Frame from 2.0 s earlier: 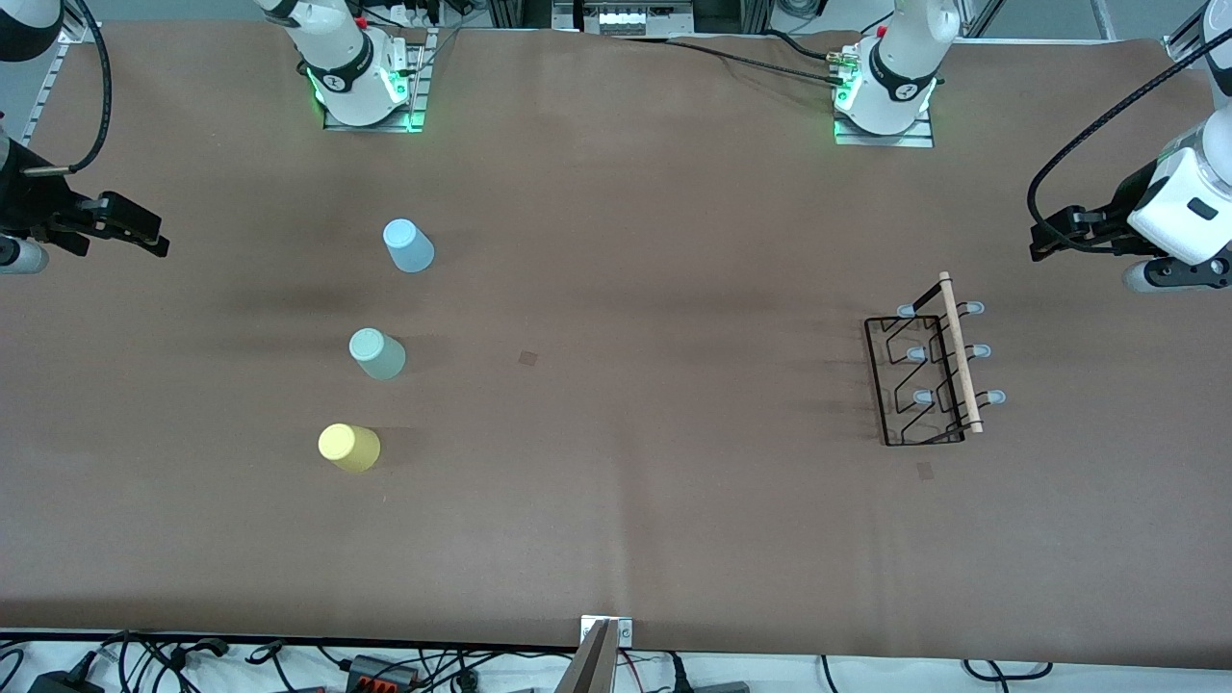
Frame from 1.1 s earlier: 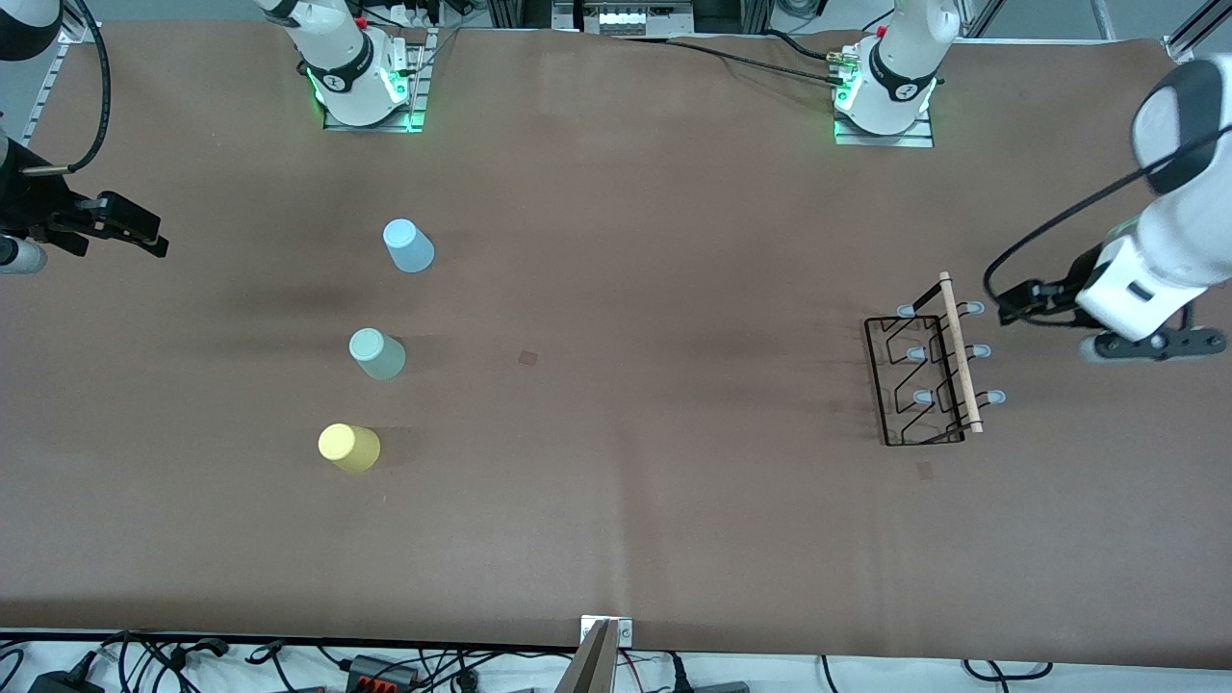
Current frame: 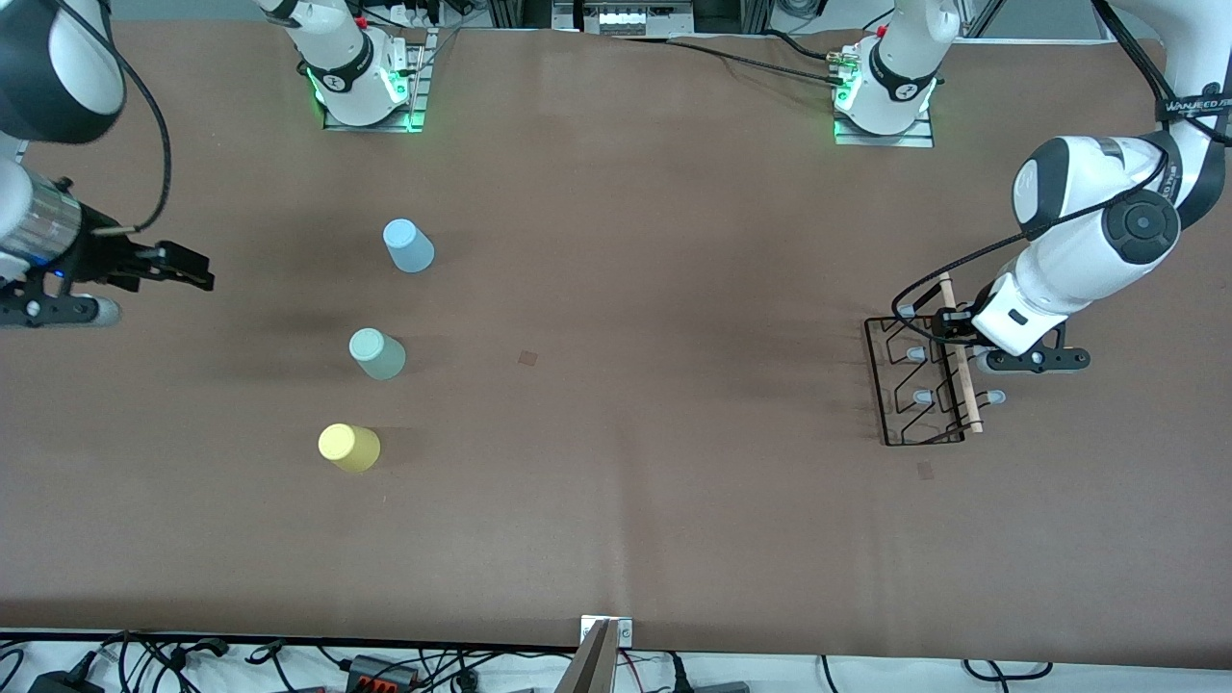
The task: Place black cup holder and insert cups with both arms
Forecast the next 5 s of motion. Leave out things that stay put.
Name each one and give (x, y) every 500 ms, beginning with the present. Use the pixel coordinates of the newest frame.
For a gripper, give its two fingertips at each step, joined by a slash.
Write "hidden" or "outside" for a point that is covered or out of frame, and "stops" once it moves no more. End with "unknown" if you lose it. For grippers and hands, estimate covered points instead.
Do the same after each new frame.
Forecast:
black wire cup holder with wooden handle: (930, 368) (930, 368) (925, 377) (821, 372) (694, 375) (611, 372) (592, 368) stops
pale green cup: (377, 352) (377, 352) (377, 352) (377, 352) (377, 352) (377, 352) (372, 357) (361, 363) (381, 353) (445, 329) (500, 318)
robot's left gripper: (939, 339)/(977, 338) (936, 345)/(966, 344) (946, 353)/(956, 353) (829, 341)/(841, 340) (680, 341)/(690, 340) (590, 347)/(600, 346) (568, 335)/(577, 335) (566, 343)/(578, 343) (597, 346)/(623, 345) (751, 361)/(785, 362) (917, 330)/(962, 332)
robot's right gripper: (141, 286)/(209, 285) (207, 326)/(270, 323) (303, 357)/(357, 357) (327, 351)/(379, 353) (339, 345)/(391, 348) (340, 344)/(391, 346) (349, 347)/(384, 349) (324, 351)/(363, 353) (346, 344)/(384, 345) (414, 312)/(454, 315) (489, 286)/(528, 290)

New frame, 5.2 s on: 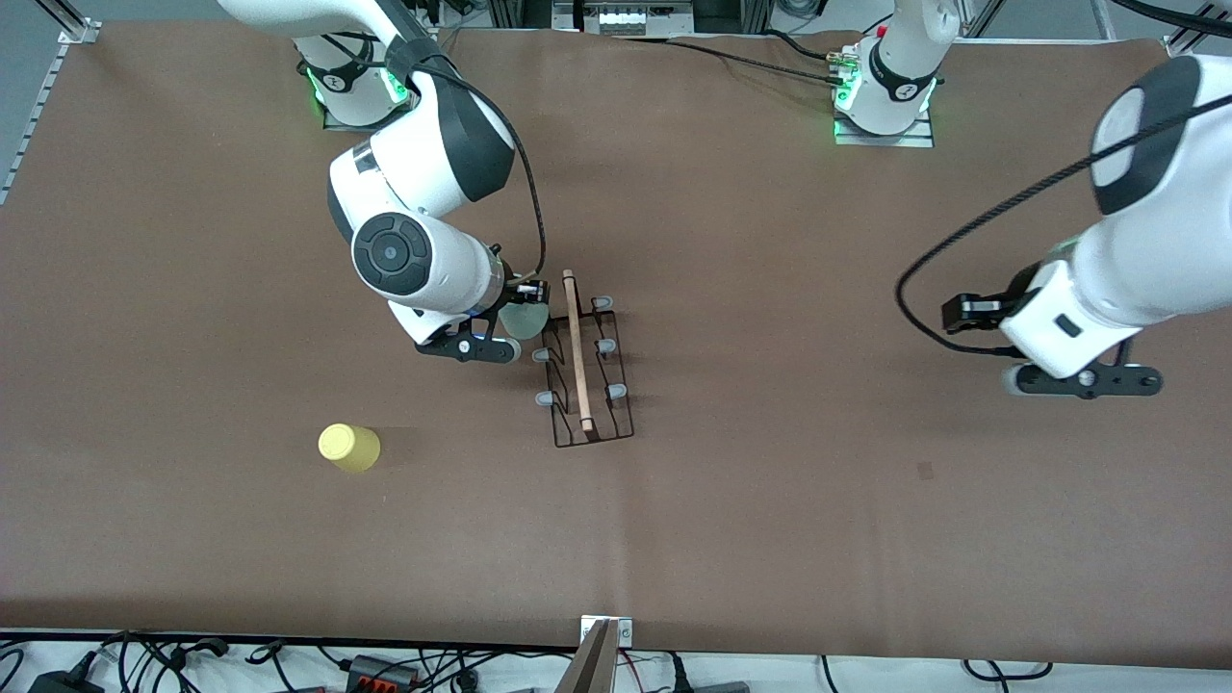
yellow cup: (348, 447) (348, 447) (348, 447) (348, 447) (348, 447) (348, 447) (348, 447) (364, 440) (394, 429) (423, 417) (479, 416)
robot's left gripper: (950, 326)/(1007, 326) (975, 314)/(1050, 309) (1024, 265)/(1100, 255) (1028, 268)/(1103, 258) (1040, 277)/(1115, 267) (1041, 276)/(1117, 266) (1036, 269)/(1111, 259) (1039, 270)/(1114, 260) (1053, 273)/(1128, 261) (1047, 262)/(1123, 251) (1046, 259)/(1121, 249)
robot's right gripper: (494, 292)/(534, 297) (506, 299)/(545, 304) (510, 301)/(548, 306) (496, 308)/(552, 318) (366, 385)/(421, 408) (293, 440)/(349, 448) (301, 444)/(356, 445) (311, 449)/(363, 450) (323, 442)/(360, 443) (380, 426)/(420, 419) (456, 414)/(497, 407)

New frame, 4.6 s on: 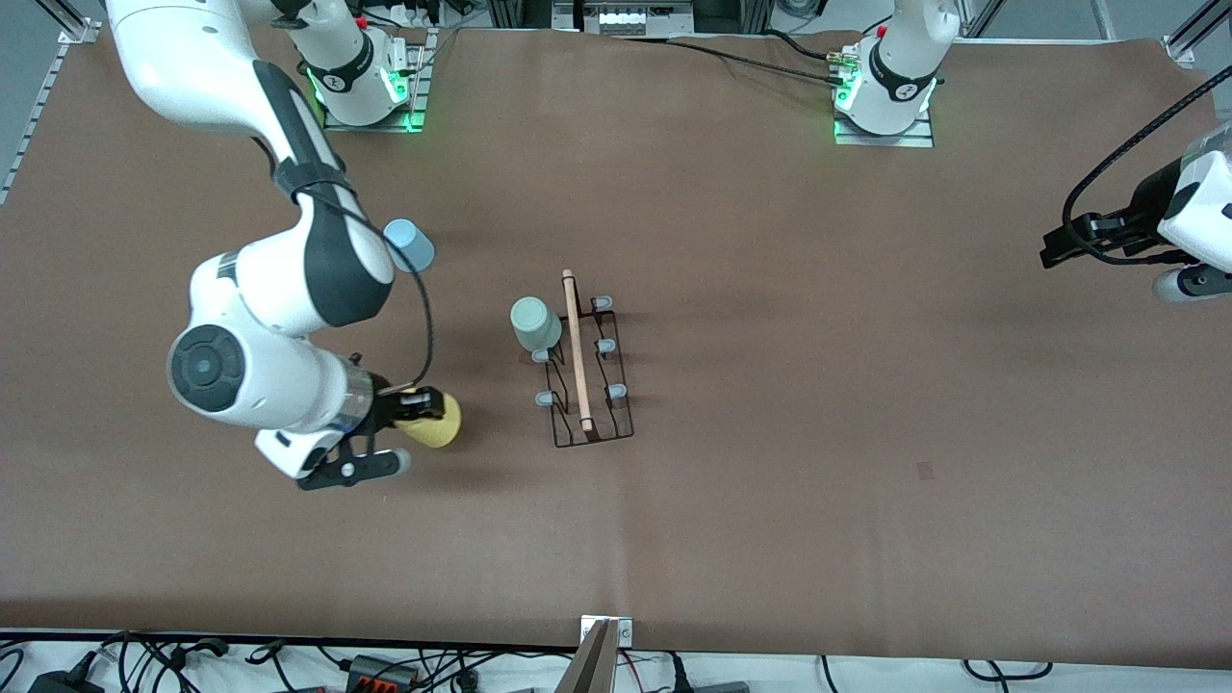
yellow cup: (427, 416) (486, 416) (521, 415) (538, 413) (547, 409) stops
robot's right gripper: (394, 422)/(434, 414) (463, 415)/(504, 408) (508, 407)/(548, 399) (515, 409)/(555, 402) (520, 417)/(561, 408) (475, 409)/(534, 400) (326, 403)/(393, 403) (175, 382)/(247, 388) (59, 334)/(134, 338) (56, 330)/(134, 330) (70, 293)/(147, 294)

